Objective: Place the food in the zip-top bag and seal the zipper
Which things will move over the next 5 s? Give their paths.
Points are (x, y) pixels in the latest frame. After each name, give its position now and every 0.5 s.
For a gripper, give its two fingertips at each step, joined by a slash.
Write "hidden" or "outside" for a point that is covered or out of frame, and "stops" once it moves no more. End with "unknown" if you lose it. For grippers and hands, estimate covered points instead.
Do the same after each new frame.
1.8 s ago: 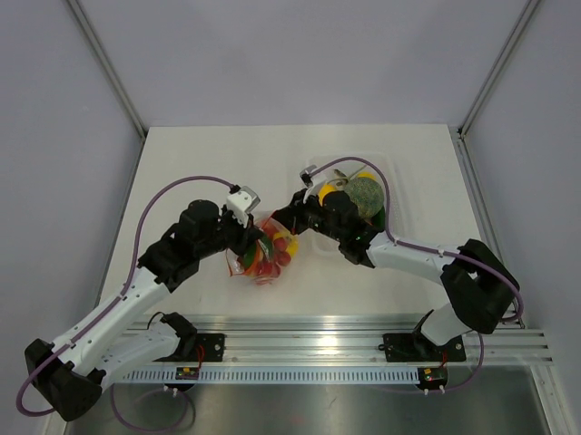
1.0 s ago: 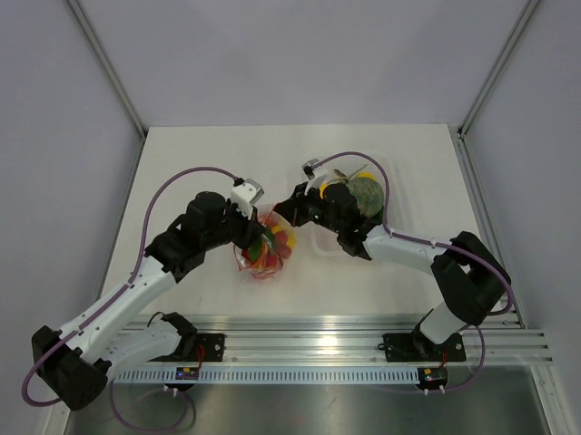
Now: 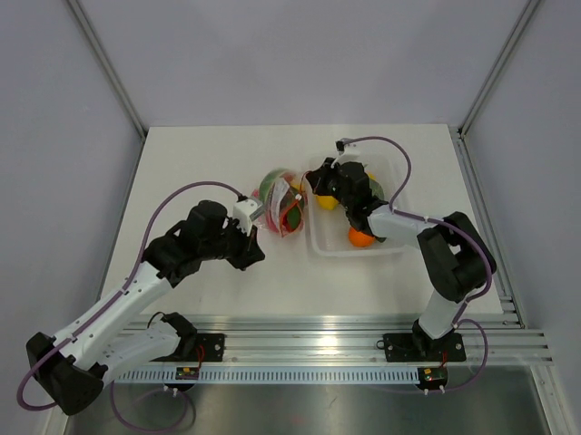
clear zip-top bag of toy fruit with orange zipper: (280, 201) (280, 191) (280, 191) (280, 191) (280, 191) (280, 191) (281, 191) (282, 191) (283, 190) (280, 198) (276, 211)
robot's left gripper: (265, 255)/(265, 255) (261, 248)/(261, 248) (272, 207)/(277, 210) (277, 192)/(287, 199) (278, 201)/(285, 207) (283, 191)/(290, 197) (284, 188)/(289, 194) (287, 188)/(288, 189) (288, 188)/(289, 189) (288, 193)/(289, 194) (284, 204)/(285, 205)
robot's right gripper: (307, 175)/(307, 175) (305, 172)/(305, 172) (304, 173)/(304, 173) (304, 176)/(304, 176) (305, 176)/(305, 176) (305, 177)/(305, 177) (306, 177)/(306, 177) (308, 177)/(308, 177) (311, 175)/(311, 175) (307, 176)/(307, 176) (307, 184)/(318, 180)

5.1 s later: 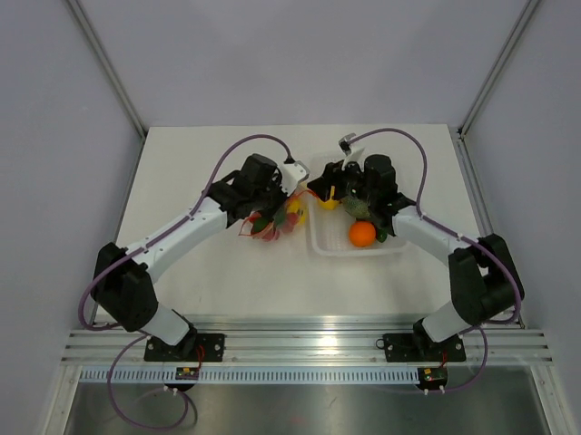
clear zip-top bag of toy fruit with orange zipper: (275, 214) (276, 224) (275, 227) (274, 227) (276, 222) (276, 217) (284, 208) (286, 203) (278, 191) (268, 205) (274, 229)
robot's left gripper: (282, 208)/(283, 209) (284, 219)/(284, 220) (282, 223)/(283, 224) (281, 222)/(282, 223) (279, 214)/(280, 215) (277, 209)/(278, 210) (265, 214)/(266, 214) (255, 218)/(255, 218) (235, 197)/(236, 198) (218, 190)/(237, 197) (202, 198)/(234, 203)
robot's right gripper: (308, 184)/(321, 178) (308, 211)/(316, 191) (298, 219)/(304, 199) (301, 209)/(301, 209) (298, 197)/(298, 197) (301, 194)/(301, 194) (313, 185)/(313, 185) (319, 182)/(319, 182) (302, 167)/(302, 167) (282, 178)/(298, 168) (316, 173)/(345, 164)

